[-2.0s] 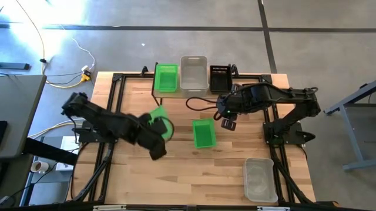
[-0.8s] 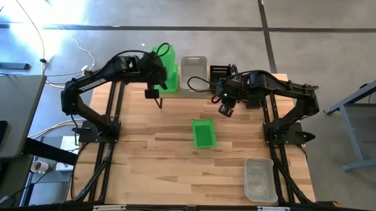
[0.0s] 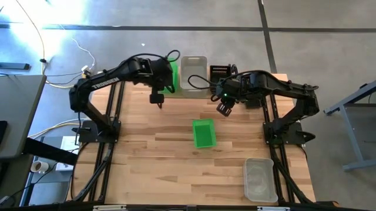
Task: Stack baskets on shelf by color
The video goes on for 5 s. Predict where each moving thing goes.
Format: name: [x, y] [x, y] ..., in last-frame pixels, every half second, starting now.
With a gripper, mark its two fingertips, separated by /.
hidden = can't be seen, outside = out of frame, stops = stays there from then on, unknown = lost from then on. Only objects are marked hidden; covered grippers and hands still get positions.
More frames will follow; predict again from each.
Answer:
robot's left gripper: [163, 85]/[163, 86] [164, 86]/[164, 87] [165, 84]/[165, 88] [164, 83]/[164, 87] [163, 90]/[164, 94] [163, 94]/[163, 99] [164, 102]/[164, 107] [164, 107]/[164, 112] stops
robot's right gripper: [223, 99]/[226, 94] [223, 99]/[226, 94] [222, 101]/[226, 96] [225, 121]/[227, 116] [235, 149]/[237, 143] [247, 180]/[248, 173] [260, 196]/[260, 189] [262, 206]/[262, 199] [260, 205]/[260, 198] [259, 203]/[259, 198] [256, 205]/[256, 205]

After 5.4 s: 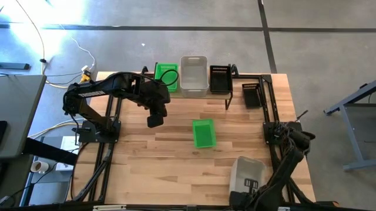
translucent white bin: [247, 181] [229, 150] [210, 118] [212, 71] [212, 35] [203, 45] [200, 57] [200, 62] [200, 65] [199, 66] [198, 67]
robot's left gripper: [164, 107]/[165, 111] [161, 103]/[161, 108] [158, 95]/[158, 100] [157, 94]/[158, 99] [158, 94]/[158, 99] stops
robot's right gripper: [243, 203]/[243, 203] [223, 178]/[223, 178] [205, 140]/[205, 140] [203, 98]/[203, 98] [208, 56]/[208, 56] [202, 68]/[202, 68] [199, 78]/[199, 78] [200, 84]/[200, 84] stops

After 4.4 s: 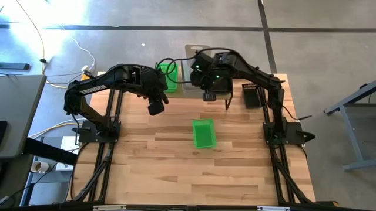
translucent white bin: [199, 66] [199, 66] [196, 73] stops
robot's left gripper: [160, 94]/[161, 98] [160, 94]/[161, 98] [160, 94]/[161, 98] [159, 94]/[160, 98] [158, 88]/[159, 93] [158, 88]/[159, 93] [158, 89]/[159, 93] [158, 89]/[159, 93] [164, 97]/[165, 101] [175, 106]/[175, 110] [188, 120]/[189, 125]
robot's right gripper: [200, 86]/[200, 86] [200, 86]/[200, 86] [199, 87]/[199, 83] [201, 85]/[201, 80] [210, 81]/[211, 77] [212, 80]/[214, 77] [215, 80]/[217, 78] [211, 84]/[213, 82] [213, 79]/[216, 77] [219, 74]/[222, 72] [226, 74]/[229, 72]

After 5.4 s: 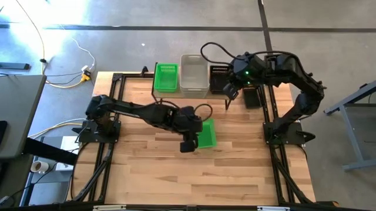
green plastic basket: [204, 133] [204, 133] [204, 133] [204, 133] [203, 135] [200, 133] [196, 130] [185, 116] [170, 93] [163, 72] [163, 69]
robot's left gripper: [197, 129]/[197, 134] [202, 135]/[203, 140] [204, 142]/[204, 146] [204, 144]/[204, 148] [201, 146]/[201, 150] [200, 154]/[200, 154] [194, 149]/[194, 149] [181, 134]/[181, 134] [168, 111]/[168, 111] [161, 88]/[161, 88] [160, 80]/[160, 80]

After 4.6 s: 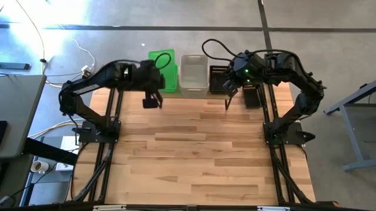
green plastic basket: [162, 67] [163, 69] [164, 72] [165, 74] stops
robot's right gripper: [227, 77]/[229, 75] [227, 77]/[229, 75] [227, 77]/[230, 75] [227, 77]/[230, 75] [226, 80]/[228, 78] [225, 84]/[227, 82] [229, 91]/[231, 89] [250, 86]/[253, 86] [260, 77]/[263, 77] [261, 79]/[264, 80] [250, 80]/[252, 81]

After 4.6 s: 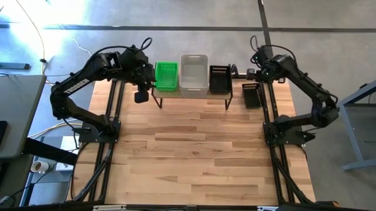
robot's right gripper: [259, 79]/[262, 80] [247, 77]/[250, 78] [245, 72]/[248, 72] [249, 84]/[252, 84] [246, 91]/[248, 91] [244, 91]/[247, 91] [242, 91]/[245, 91] [243, 93]/[245, 93] [247, 89]/[247, 89] [250, 83]/[250, 83] [248, 94]/[248, 94]

